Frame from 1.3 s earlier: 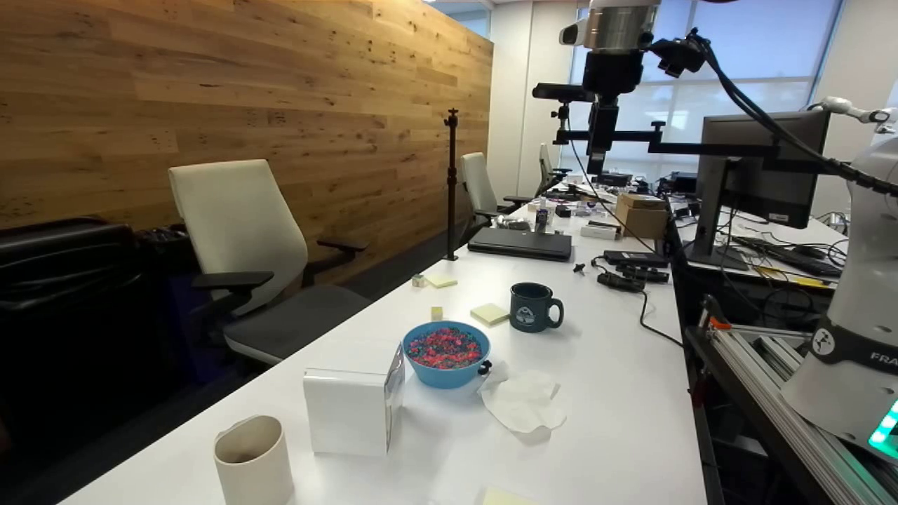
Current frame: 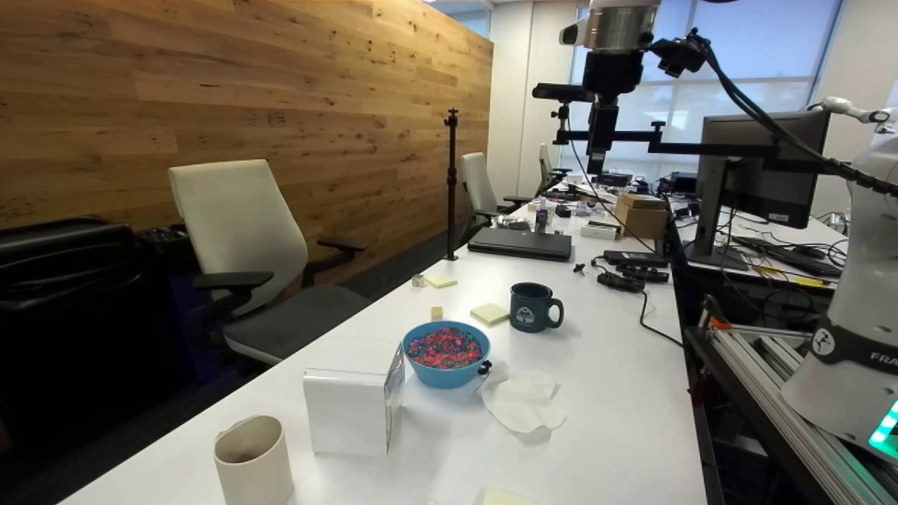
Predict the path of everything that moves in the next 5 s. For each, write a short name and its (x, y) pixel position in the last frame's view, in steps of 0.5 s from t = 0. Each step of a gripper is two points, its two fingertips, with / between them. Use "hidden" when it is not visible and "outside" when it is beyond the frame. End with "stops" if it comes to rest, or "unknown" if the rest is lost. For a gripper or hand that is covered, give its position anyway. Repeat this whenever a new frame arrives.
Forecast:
gripper: (591, 155)/(591, 173) (591, 155)/(591, 173) (595, 158)/(594, 175) (626, 171)/(614, 180) (707, 208)/(689, 215) (755, 232)/(725, 235) (755, 233)/(723, 237) (750, 236)/(713, 237) (710, 249)/(656, 230) (646, 292)/(582, 267) (585, 309)/(529, 270)

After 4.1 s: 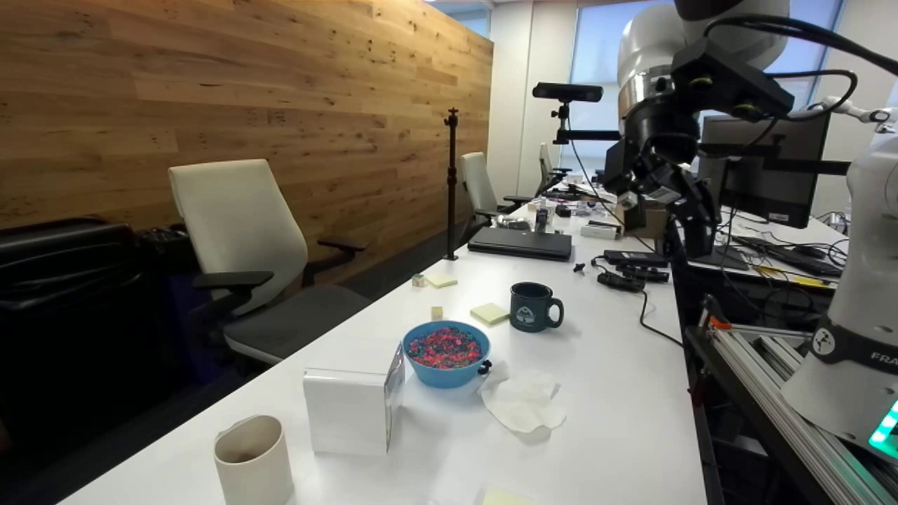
gripper: (693, 256)/(635, 234) (629, 302)/(566, 275) (580, 308)/(525, 268) (553, 295)/(509, 248) (548, 294)/(507, 250) (550, 293)/(510, 258) (597, 373)/(546, 353) (670, 462)/(602, 447) (676, 487)/(587, 447) (650, 473)/(562, 426) (515, 395)/(444, 329)

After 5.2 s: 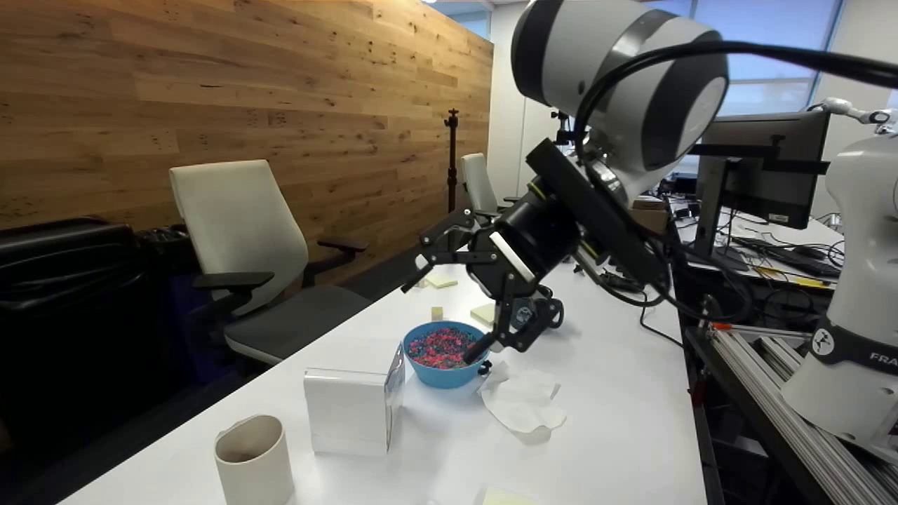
gripper: (465, 359)/(407, 295) (426, 335)/(383, 284) (433, 351)/(390, 309) (431, 326)/(392, 287) (441, 331)/(403, 298) (467, 352)/(426, 323) (472, 356)/(432, 329) (476, 385)/(432, 357) (462, 411)/(414, 377) (480, 469)/(427, 429) (465, 473)/(411, 427)

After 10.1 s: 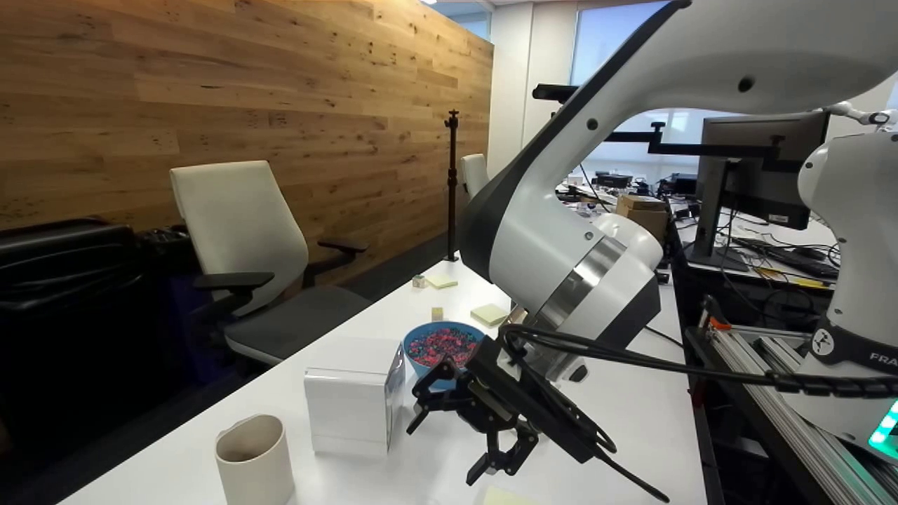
gripper: (467, 477)/(413, 431) (464, 469)/(411, 424) (457, 443)/(406, 402) (467, 428)/(416, 392) (469, 398)/(423, 364) (476, 395)/(431, 361) (473, 396)/(429, 362) (453, 392)/(410, 356) (454, 392)/(411, 357) (453, 399)/(410, 364) (440, 400)/(397, 364)

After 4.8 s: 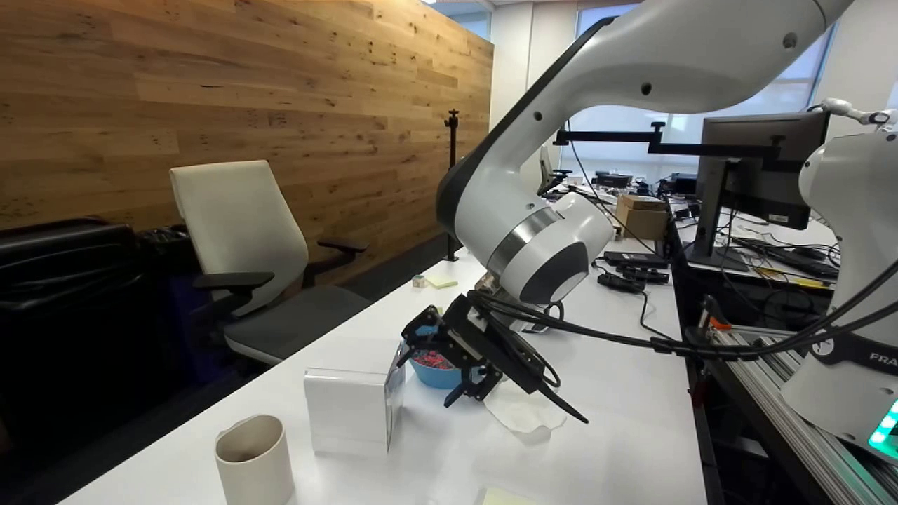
gripper: (445, 401)/(402, 365) (438, 401)/(395, 364) (435, 399)/(391, 364) (433, 399)/(389, 365) (433, 401)/(389, 365) (432, 403)/(389, 366) (440, 405)/(397, 367) (467, 420)/(423, 383) (462, 411)/(420, 373) (454, 403)/(413, 363) (450, 404)/(409, 363)

